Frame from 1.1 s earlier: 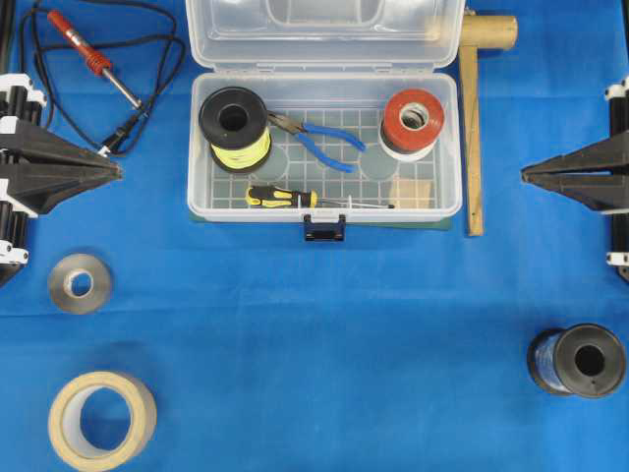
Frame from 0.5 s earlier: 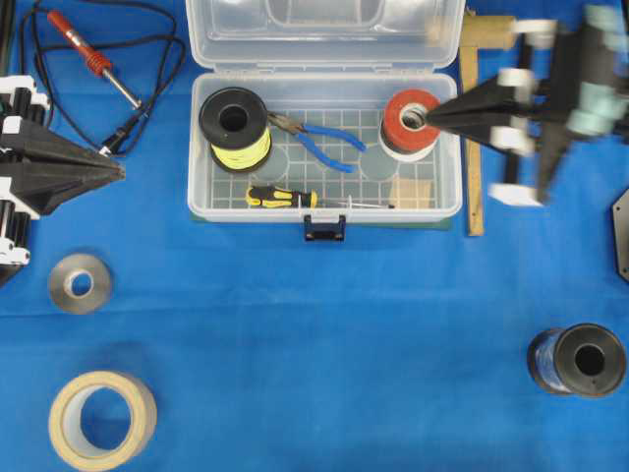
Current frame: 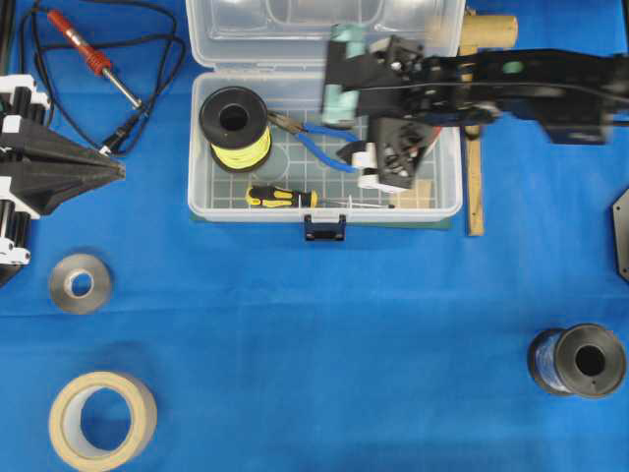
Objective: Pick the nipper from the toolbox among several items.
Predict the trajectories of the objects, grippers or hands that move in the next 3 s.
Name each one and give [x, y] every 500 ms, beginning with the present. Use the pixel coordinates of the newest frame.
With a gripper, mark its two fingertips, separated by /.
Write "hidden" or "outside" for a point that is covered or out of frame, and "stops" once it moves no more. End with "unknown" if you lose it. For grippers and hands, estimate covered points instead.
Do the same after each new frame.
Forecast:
blue-handled nipper: [316, 140] [316, 140] [316, 137] [315, 139] [314, 203] [311, 255] [309, 307]
right gripper: [342, 128]/[337, 154] [326, 126]/[322, 154] [323, 125]/[319, 148] [334, 128]/[330, 152] [339, 190]/[338, 214] [336, 243]/[335, 266] [333, 295]/[332, 318]

